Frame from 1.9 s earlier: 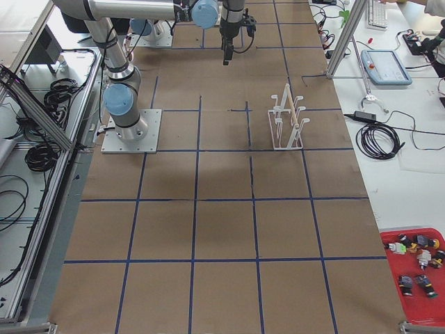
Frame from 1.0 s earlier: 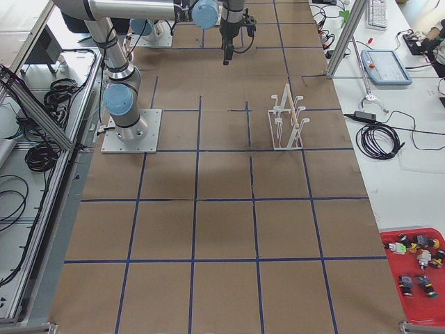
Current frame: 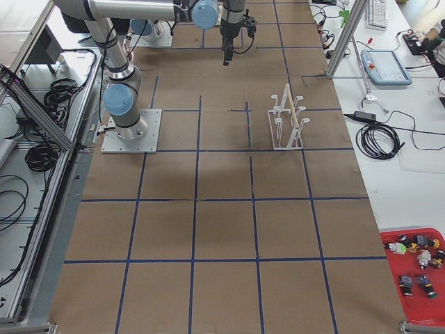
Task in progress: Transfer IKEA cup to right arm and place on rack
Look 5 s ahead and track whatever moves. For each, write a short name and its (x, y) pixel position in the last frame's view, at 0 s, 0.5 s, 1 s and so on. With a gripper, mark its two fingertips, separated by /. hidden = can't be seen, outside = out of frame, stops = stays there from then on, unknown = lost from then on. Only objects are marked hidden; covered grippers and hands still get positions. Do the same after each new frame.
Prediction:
robot's left gripper: outside/(242, 1) outside/(242, 2) outside outside outside outside/(235, 7) (237, 9)/(236, 17) (235, 14)/(234, 21) (234, 15)/(234, 22) (234, 17)/(234, 17) (235, 7)/(235, 7)

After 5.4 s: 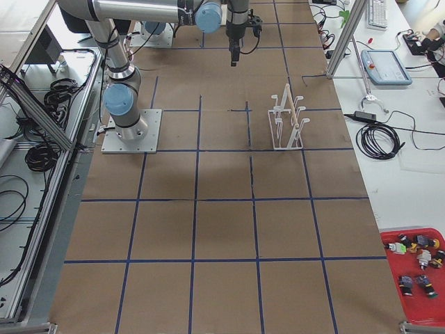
light blue cup: hidden hidden hidden (278, 15) (271, 21) (263, 26) (261, 27) stops
robot's left gripper: outside outside (272, 3)/(272, 3) (274, 19)/(273, 19) (265, 30)/(264, 30) (258, 27)/(258, 27) (254, 26)/(253, 26) stops
robot's right gripper: (230, 52)/(232, 66) (254, 45)/(256, 60) (261, 16)/(258, 37) (260, 17)/(253, 37) (257, 18)/(248, 36) (259, 19)/(249, 36) (260, 31)/(248, 45) (260, 31)/(248, 45) (264, 31)/(252, 44) (268, 29)/(256, 43) (267, 28)/(256, 42)

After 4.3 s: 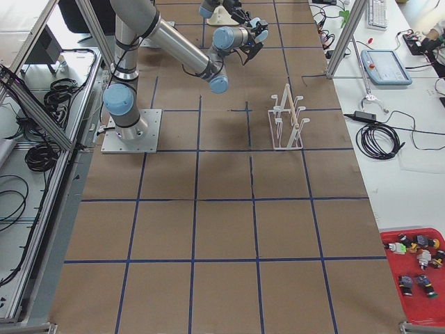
light blue cup: (259, 29) (259, 29) (259, 29) (259, 29) (259, 29) (260, 28) (260, 28) (270, 35) (279, 42) (288, 49) (297, 60)
robot's left gripper: (253, 29)/(252, 29) (253, 29)/(252, 29) (253, 29)/(252, 29) (253, 29)/(252, 29) (253, 29)/(252, 29) (254, 29)/(252, 29) (257, 25)/(246, 26) (259, 15)/(251, 16) (264, 8)/(258, 9) (272, 6)/(271, 8) (258, 1)/(259, 8)
robot's right gripper: (267, 30)/(255, 44) (268, 29)/(256, 42) (266, 28)/(255, 42) (265, 27)/(254, 41) (265, 28)/(257, 38) (265, 27)/(257, 37) (266, 26)/(257, 37) (270, 24)/(263, 36) (279, 31)/(275, 45) (288, 43)/(290, 57) (298, 50)/(303, 62)

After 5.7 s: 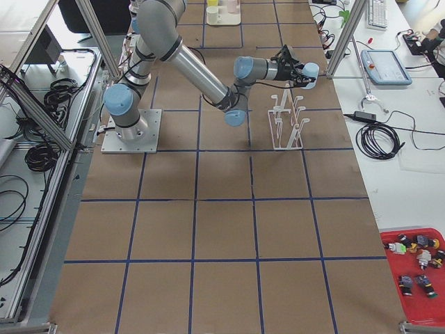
light blue cup: (309, 75) (309, 82) (308, 86) (305, 88) (302, 91) (300, 100) (299, 104) stops
robot's left gripper: outside/(243, 0) outside/(237, 1) outside/(228, 5) outside/(223, 3) outside/(217, 1) outside/(214, 6) (213, 9)/(214, 16) (212, 14)/(213, 21) (212, 14)/(212, 20) (213, 15)/(213, 16) (218, 3)/(218, 3)
robot's right gripper: (310, 68)/(315, 79) (311, 76)/(315, 87) (308, 79)/(313, 90) (307, 82)/(311, 93) (304, 85)/(308, 96) (303, 82)/(308, 97) (305, 62)/(313, 77) (297, 32)/(309, 45) (289, 15)/(298, 34) (288, 15)/(292, 37) (286, 17)/(281, 38)

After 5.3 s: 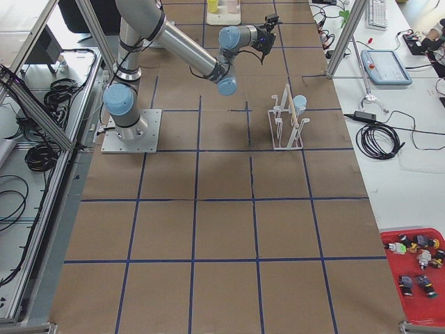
white cup: hidden hidden hidden (289, 1) (282, 7) (274, 13) (271, 21) (270, 28) (269, 31) stops
robot's left gripper: outside outside outside outside (276, 10)/(276, 10) (269, 16)/(269, 16) (267, 24)/(266, 24) (265, 31)/(265, 31) (264, 36)/(264, 36) stops
robot's right gripper: (281, 24)/(273, 42) (277, 27)/(269, 45) (277, 28)/(269, 45) (277, 28)/(269, 46) (275, 31)/(266, 48) (273, 32)/(265, 49) (273, 33)/(264, 49) (274, 35)/(265, 51) (272, 43)/(263, 58) (270, 44)/(260, 58) (272, 39)/(262, 53)

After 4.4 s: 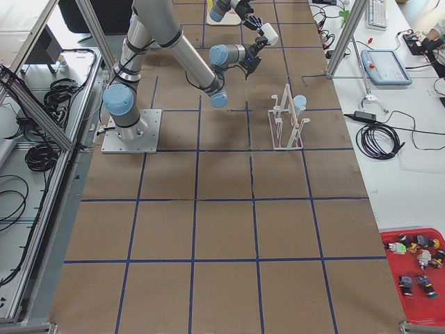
robot's right gripper: (270, 45)/(261, 59) (272, 39)/(262, 53) (273, 37)/(263, 51) (274, 33)/(264, 46) (276, 30)/(266, 44) (276, 30)/(265, 44) (276, 30)/(266, 44) (275, 30)/(266, 43) (276, 29)/(267, 40) stops

